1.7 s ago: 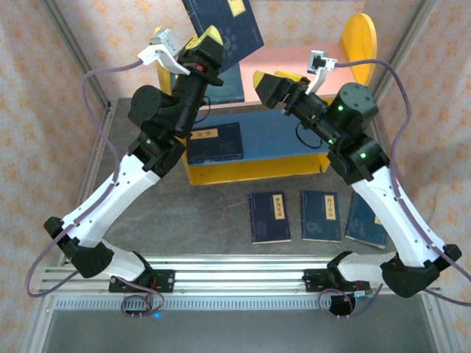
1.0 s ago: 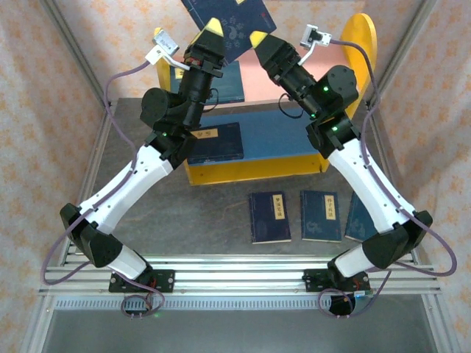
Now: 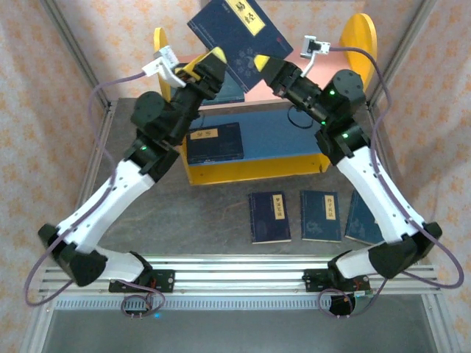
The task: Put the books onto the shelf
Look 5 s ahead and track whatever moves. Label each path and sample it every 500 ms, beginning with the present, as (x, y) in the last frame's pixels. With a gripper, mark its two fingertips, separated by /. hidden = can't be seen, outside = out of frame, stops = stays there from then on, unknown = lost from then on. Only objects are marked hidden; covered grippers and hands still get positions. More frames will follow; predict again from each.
navy book with yellow label: (240, 37) (244, 93) (242, 127) (235, 143) (226, 152) (221, 156) (222, 151) (224, 147) (225, 141) (220, 137) (215, 136)
robot's left gripper: (205, 55)/(218, 49) (180, 104)/(196, 104) (198, 131)/(210, 132) (210, 144)/(215, 145) (207, 159)/(208, 159) (202, 164)/(203, 164) (204, 157)/(205, 157) (202, 157)/(206, 155) (164, 157)/(178, 153) (160, 165)/(174, 161) (160, 166)/(174, 162)
robot's right gripper: (257, 59)/(258, 59) (268, 103)/(269, 102) (261, 142)/(261, 141) (256, 149)/(257, 148) (253, 159)/(258, 158) (250, 152)/(261, 156) (243, 153)/(249, 156) (248, 151)/(249, 152) (247, 143)/(248, 143) (242, 137)/(243, 138) (234, 138)/(235, 138)

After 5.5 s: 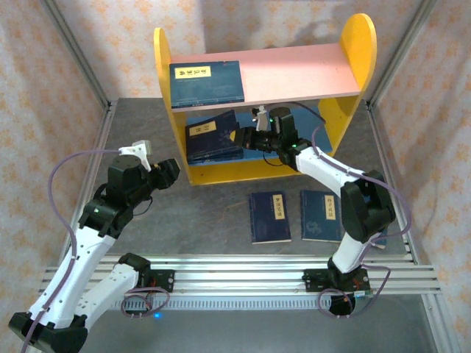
robot's right gripper: (232, 137)/(233, 137) (228, 135)/(232, 136) (230, 136)/(231, 136) (230, 136)/(231, 137) (230, 137)/(231, 137) (229, 139)/(232, 140) (227, 142)/(234, 143) (231, 140)/(242, 142) stops

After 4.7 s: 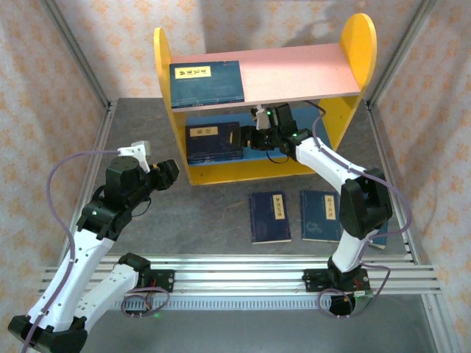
navy book with yellow label: (269, 217) (269, 217) (269, 217) (269, 217) (269, 217) (267, 217) (264, 217) (249, 213) (244, 196) (238, 178) (233, 160)
robot's left gripper: (159, 166)/(174, 162) (160, 166)/(174, 163) (173, 195)/(184, 189) (202, 211)/(213, 206) (233, 211)/(245, 207) (237, 214)/(249, 210) (238, 216)/(249, 212) (238, 216)/(249, 212) (240, 211)/(242, 211) (241, 201)/(243, 201) (224, 163)/(226, 162)
robot's right gripper: (231, 139)/(242, 141) (231, 139)/(242, 141) (249, 141)/(260, 143) (276, 186)/(290, 190) (283, 206)/(295, 210) (276, 215)/(286, 218) (275, 216)/(282, 219) (260, 215)/(265, 216) (254, 213)/(262, 215) (266, 191)/(276, 194) (272, 154)/(282, 158)

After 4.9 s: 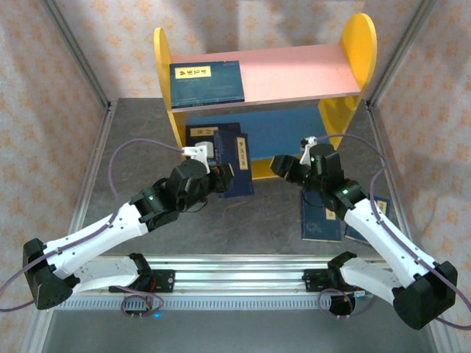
navy book with yellow label: (234, 164) (229, 144) (228, 135) (227, 133) (225, 132) (228, 133) (233, 133) (228, 135) (223, 136) (218, 138) (215, 136)
robot's left gripper: (228, 167)/(230, 167) (226, 147)/(228, 147) (225, 134)/(227, 133) (227, 132)/(228, 131) (224, 134)/(225, 133) (219, 137)/(224, 132) (200, 138)/(208, 131) (175, 145)/(185, 137) (161, 153)/(173, 144) stops
robot's right gripper: (273, 162)/(283, 166) (262, 147)/(274, 154) (251, 142)/(263, 153) (244, 139)/(254, 150) (245, 137)/(250, 144) (248, 134)/(249, 135) (256, 126)/(256, 126) (252, 128)/(252, 128) (245, 125)/(245, 125) (241, 128)/(241, 128) (238, 126)/(238, 126)

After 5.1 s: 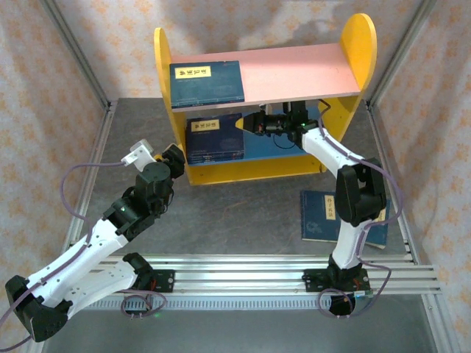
robot's right gripper: (238, 125)/(238, 125) (237, 127)/(237, 127) (236, 128)/(236, 128) (236, 128)/(236, 128) (236, 127)/(236, 127) (235, 127)/(236, 127) (234, 129)/(237, 130) (233, 126)/(240, 128) (236, 131)/(244, 133) (242, 138)/(247, 139) (238, 140)/(243, 141)

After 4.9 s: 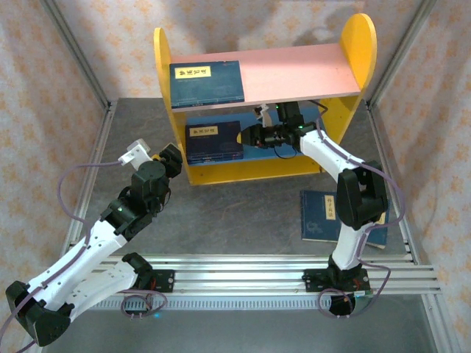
robot's left gripper: (157, 155)/(170, 146) (158, 155)/(171, 146) (157, 155)/(170, 146) (156, 155)/(169, 146) (157, 155)/(170, 146) (156, 155)/(169, 146) (156, 155)/(169, 146) (156, 155)/(169, 146) (158, 156)/(171, 147) (197, 175)/(210, 170) (242, 198)/(257, 199)
robot's right gripper: (238, 140)/(243, 141) (238, 140)/(242, 141) (237, 138)/(242, 139) (237, 139)/(243, 140) (239, 142)/(245, 143) (238, 143)/(243, 144) (237, 141)/(242, 142) (237, 141)/(242, 142) (239, 144)/(246, 145) (279, 176)/(291, 179) (318, 194)/(336, 206)

